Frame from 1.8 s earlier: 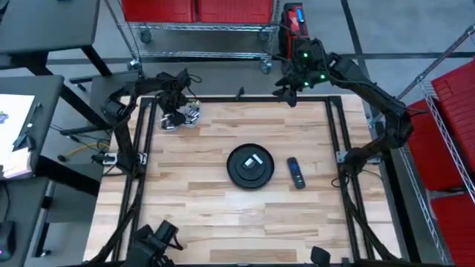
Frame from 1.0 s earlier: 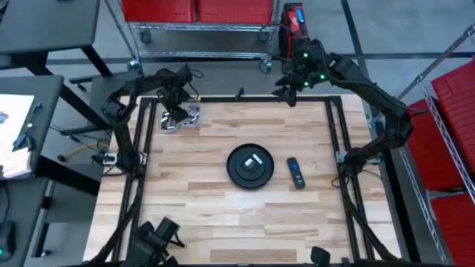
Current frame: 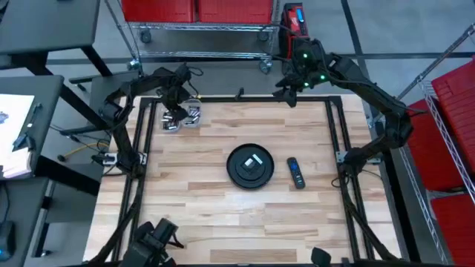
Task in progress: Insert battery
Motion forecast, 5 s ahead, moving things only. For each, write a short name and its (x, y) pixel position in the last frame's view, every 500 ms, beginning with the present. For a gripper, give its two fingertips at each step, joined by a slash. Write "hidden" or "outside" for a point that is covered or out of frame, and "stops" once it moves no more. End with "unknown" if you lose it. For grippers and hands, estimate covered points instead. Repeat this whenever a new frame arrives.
AA battery: (170, 120) (170, 120) (170, 118) (170, 117) (190, 117) (216, 118) (244, 116) (260, 107) (264, 105) (264, 108) (265, 109)
left gripper: (167, 120)/(173, 117) (168, 122)/(172, 120) (168, 120)/(172, 118) (168, 118)/(171, 115) (189, 118)/(192, 116) (214, 120)/(218, 117) (244, 120)/(245, 117) (262, 111)/(262, 108) (266, 109)/(266, 106) (266, 113)/(266, 110) (266, 113)/(266, 111)
right gripper: (272, 94)/(275, 85) (272, 96)/(275, 88) (273, 97)/(275, 88) (273, 97)/(275, 88) (271, 111)/(273, 103) (269, 128)/(271, 120) (267, 127)/(267, 118) (266, 119)/(265, 109) (263, 119)/(263, 111) stops

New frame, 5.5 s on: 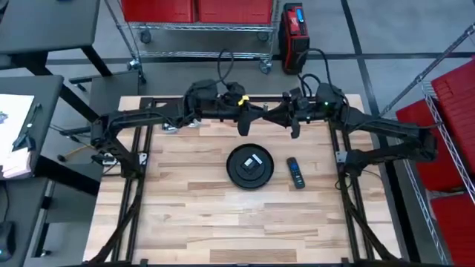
right gripper: (262, 117)/(263, 113) (262, 118)/(263, 113) (262, 119)/(263, 113) (262, 119)/(263, 114) (261, 120)/(263, 115) (263, 117)/(265, 113) (266, 114)/(267, 109) (266, 113)/(268, 105) stops

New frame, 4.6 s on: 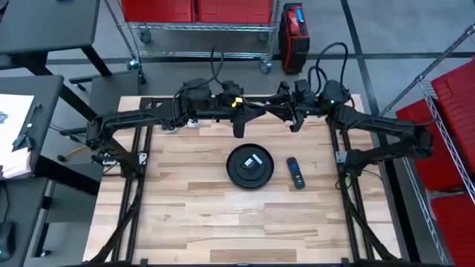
AA battery: (266, 105) (266, 106) (264, 112) (267, 133) (264, 146) (259, 156) (254, 166) (254, 168) stops
left gripper: (266, 112)/(266, 106) (266, 113)/(265, 106) (252, 124)/(252, 118) (231, 142)/(231, 137) (222, 154)/(222, 149) (217, 164)/(217, 160) (213, 174)/(213, 170) (215, 172)/(214, 168) (219, 166)/(218, 163) (233, 158)/(232, 154) (243, 166)/(243, 163)
right gripper: (263, 108)/(266, 104) (263, 108)/(266, 104) (261, 117)/(261, 112) (265, 138)/(263, 133) (262, 150)/(261, 145) (258, 159)/(256, 154) (253, 167)/(252, 164) (259, 161)/(258, 156) (267, 152)/(266, 145) (275, 146)/(277, 141) (271, 150)/(273, 145)

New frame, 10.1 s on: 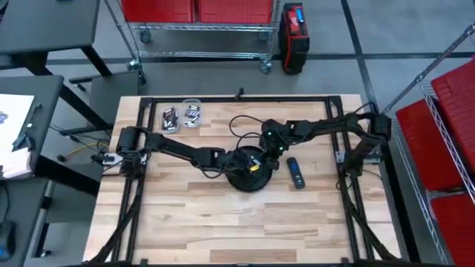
AA battery: (250, 172) (249, 171) (249, 170) (248, 169) (248, 169) (248, 169) (247, 169) (250, 168) (244, 171) (250, 162) hidden
left gripper: (250, 173)/(252, 171) (249, 172)/(251, 170) (245, 170)/(247, 167) (241, 167)/(243, 165) (208, 161)/(209, 158) (190, 167)/(191, 164) (187, 171)/(187, 168) stops
right gripper: (263, 156)/(265, 151) (263, 156)/(264, 151) (261, 155)/(262, 150) (259, 154)/(260, 148) (261, 159)/(261, 151) (257, 167)/(258, 157) (253, 170)/(256, 160) (249, 170)/(254, 161) (246, 170)/(250, 163) (253, 168)/(258, 161) (255, 164)/(260, 160)

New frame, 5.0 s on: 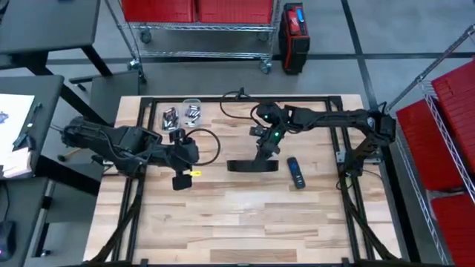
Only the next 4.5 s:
round black wall clock: (252, 165) (252, 165) (252, 165) (252, 165) (254, 162) (259, 159) (255, 161) (254, 160) (255, 156) (264, 136)
left gripper: (188, 173)/(189, 169) (188, 173)/(189, 169) (193, 172)/(193, 162) (212, 171)/(210, 154) (230, 174)/(228, 154) (239, 169)/(237, 150) (239, 164)/(239, 152) (239, 167)/(238, 156) (240, 160)/(238, 150) (252, 135)/(248, 128)
right gripper: (255, 164)/(260, 160) (255, 164)/(260, 160) (255, 164)/(260, 160) (255, 164)/(260, 160) (255, 161)/(260, 157) (256, 156)/(262, 154) (256, 158)/(263, 155) (256, 155)/(262, 152) (266, 120)/(268, 117) (275, 87)/(276, 84)

